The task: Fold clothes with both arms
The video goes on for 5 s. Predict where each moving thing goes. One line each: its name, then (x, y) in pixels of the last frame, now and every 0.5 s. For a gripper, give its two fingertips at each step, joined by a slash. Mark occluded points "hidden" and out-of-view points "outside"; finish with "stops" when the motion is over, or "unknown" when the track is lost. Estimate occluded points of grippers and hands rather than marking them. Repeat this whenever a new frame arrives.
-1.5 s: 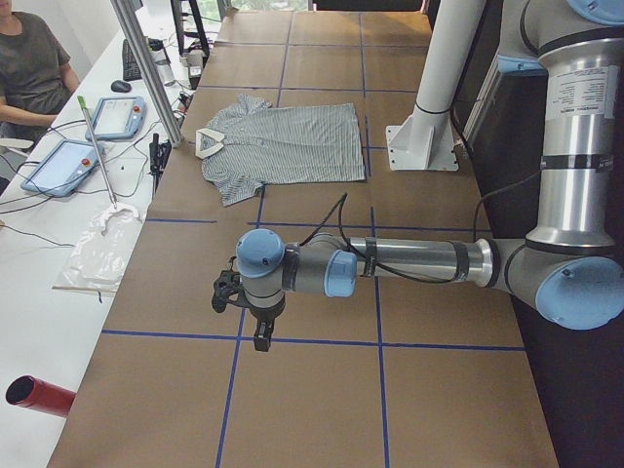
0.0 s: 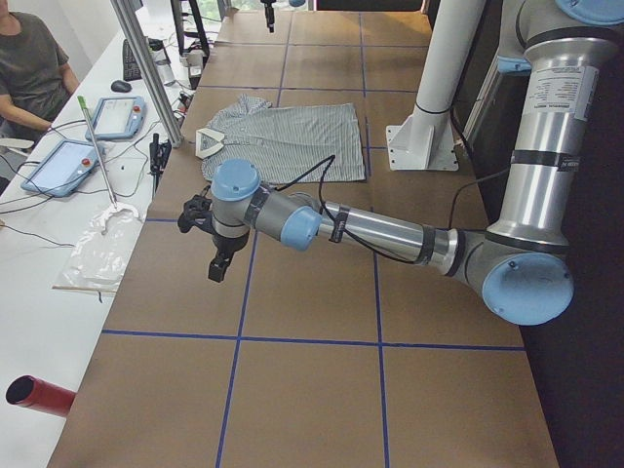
robot's left gripper: (220, 278)/(236, 249) (215, 270)/(231, 241) (214, 268)/(230, 239) (211, 265)/(226, 236) (211, 262)/(225, 234) (211, 261)/(225, 232) (210, 261)/(225, 232) (208, 258)/(223, 229) stops
robot's right gripper: (274, 35)/(271, 30) (255, 65)/(254, 58) (247, 86)/(247, 78) (245, 97)/(244, 88) (245, 101)/(245, 92) (245, 103)/(244, 95) (245, 101)/(244, 100) (243, 98)/(243, 98) (248, 99)/(248, 99) (241, 115)/(241, 115) (240, 124)/(240, 123)

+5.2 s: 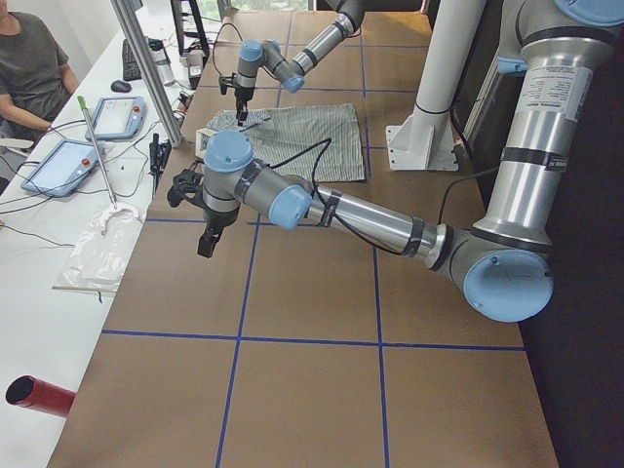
robot's left gripper: (208, 254)/(223, 226) (202, 241)/(218, 214) (221, 207)/(230, 181) (247, 186)/(249, 165) (238, 196)/(236, 176) (227, 204)/(225, 186) (227, 208)/(226, 190) (227, 208)/(227, 192) (227, 208)/(226, 195) stops
robot's right gripper: (241, 127)/(240, 122) (241, 124)/(238, 113) (241, 90)/(241, 81) (250, 61)/(248, 53) (261, 51)/(258, 43) (266, 52)/(262, 44) stops

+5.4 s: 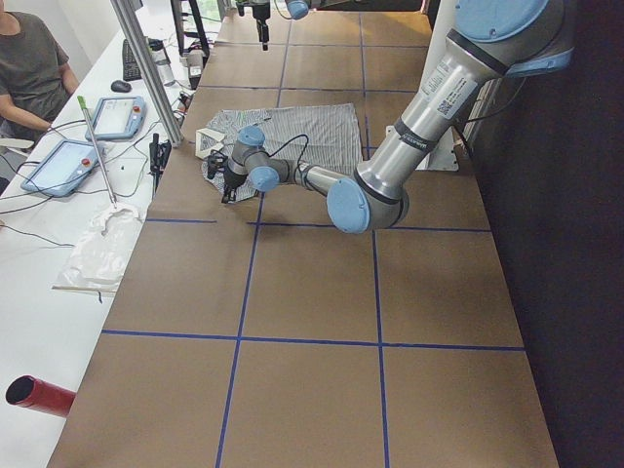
robot's left gripper: (225, 203)/(225, 202) (225, 197)/(225, 196) (229, 172)/(229, 171) (236, 154)/(235, 154) (234, 151)/(234, 150) (233, 152)/(229, 142) (227, 166)/(222, 148) (242, 175)/(238, 156) (254, 177)/(246, 160) (252, 185)/(244, 167) (252, 174)/(243, 157)

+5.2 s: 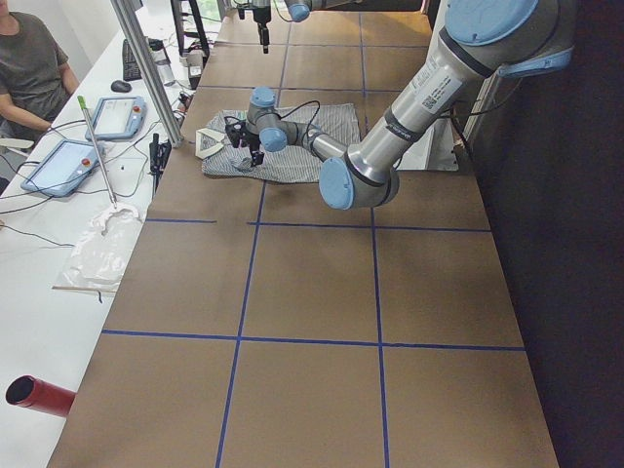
robot's left gripper: (254, 167)/(245, 149) (268, 159)/(259, 141) (280, 154)/(273, 136) (308, 154)/(302, 134) (325, 152)/(320, 132) (326, 151)/(322, 130) (327, 150)/(322, 130) (327, 151)/(322, 131) (327, 151)/(322, 131) (332, 154)/(327, 134) (368, 162)/(357, 146)
robot's right gripper: (267, 56)/(264, 48) (267, 56)/(264, 48) (274, 54)/(273, 46) (308, 62)/(308, 55) (334, 94)/(334, 85) (347, 107)/(347, 97) (350, 110)/(350, 100) (350, 112)/(350, 102) (350, 110)/(350, 108) (350, 107)/(350, 107) (350, 104)/(350, 104)

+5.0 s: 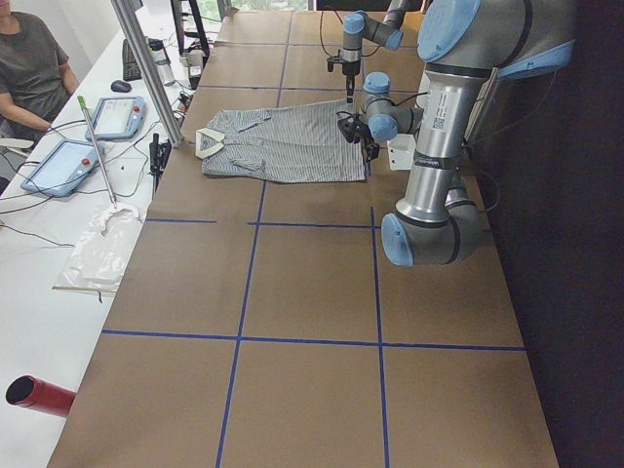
striped polo shirt: (284, 143) (284, 143) (284, 143) (284, 142) (284, 142) (284, 141) (287, 139) (301, 139) (312, 140) (301, 142) (290, 144)
robot's left gripper: (366, 161)/(355, 144) (372, 178)/(361, 163) (369, 185)/(358, 173) (367, 185)/(358, 174) (360, 180)/(359, 178) (359, 176)/(359, 176) (364, 168)/(364, 167) (383, 156)/(383, 156) (393, 149)/(393, 149) (350, 156)/(350, 155) (316, 158)/(316, 158)
robot's right gripper: (350, 104)/(350, 104) (349, 103)/(349, 103) (348, 103)/(348, 103) (348, 102)/(348, 101) (347, 100)/(347, 99) (347, 99)/(347, 99) (353, 95)/(353, 95) (371, 85)/(371, 85) (371, 88)/(371, 87) (333, 96)/(333, 95) (296, 88)/(296, 88)

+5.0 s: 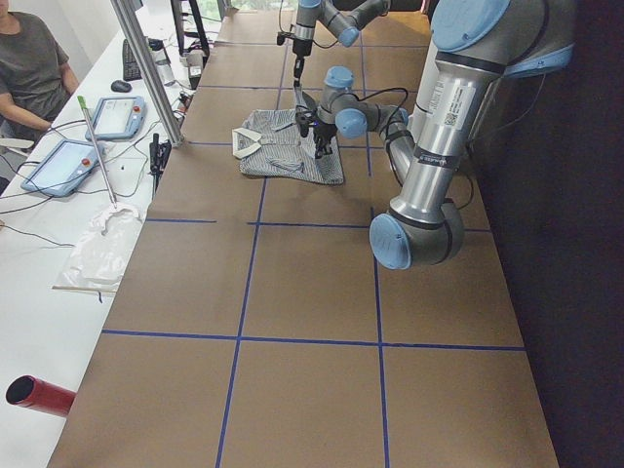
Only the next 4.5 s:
robot's left gripper: (320, 160)/(320, 159) (275, 163)/(275, 163) (255, 175)/(255, 175) (249, 171)/(249, 170) (249, 169)/(248, 169) (250, 172)/(246, 162) (253, 171)/(245, 153) (254, 165)/(246, 146) stops
robot's right gripper: (299, 88)/(299, 88) (279, 90)/(279, 90) (266, 97)/(266, 97) (260, 99)/(260, 98) (259, 100)/(259, 100) (259, 104)/(262, 100) (268, 105)/(273, 97) (295, 109)/(299, 102) (306, 114)/(309, 107) (312, 112)/(313, 109)

